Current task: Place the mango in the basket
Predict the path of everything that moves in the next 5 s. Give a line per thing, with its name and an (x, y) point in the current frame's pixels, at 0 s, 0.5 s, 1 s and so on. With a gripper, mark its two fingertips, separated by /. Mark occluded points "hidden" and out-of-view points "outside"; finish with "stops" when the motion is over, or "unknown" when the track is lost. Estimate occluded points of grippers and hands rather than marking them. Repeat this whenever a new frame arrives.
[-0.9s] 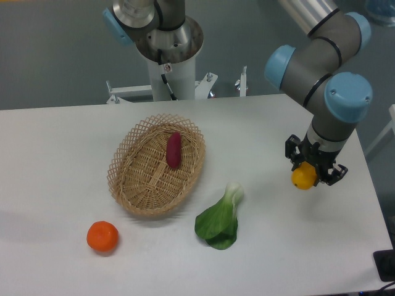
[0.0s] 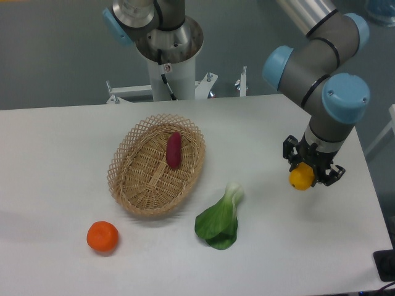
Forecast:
yellow mango: (305, 171) (300, 173) (268, 178) (220, 179) (178, 178) (153, 181) (150, 186) stops
gripper: (314, 183)/(293, 169) (310, 184)/(289, 170) (272, 190)/(253, 175) (221, 191)/(207, 174) (166, 191)/(157, 172) (144, 188)/(138, 169) (141, 195)/(131, 168) (164, 199)/(148, 175) (238, 194)/(210, 175) (280, 194)/(251, 174) (320, 197)/(286, 178)

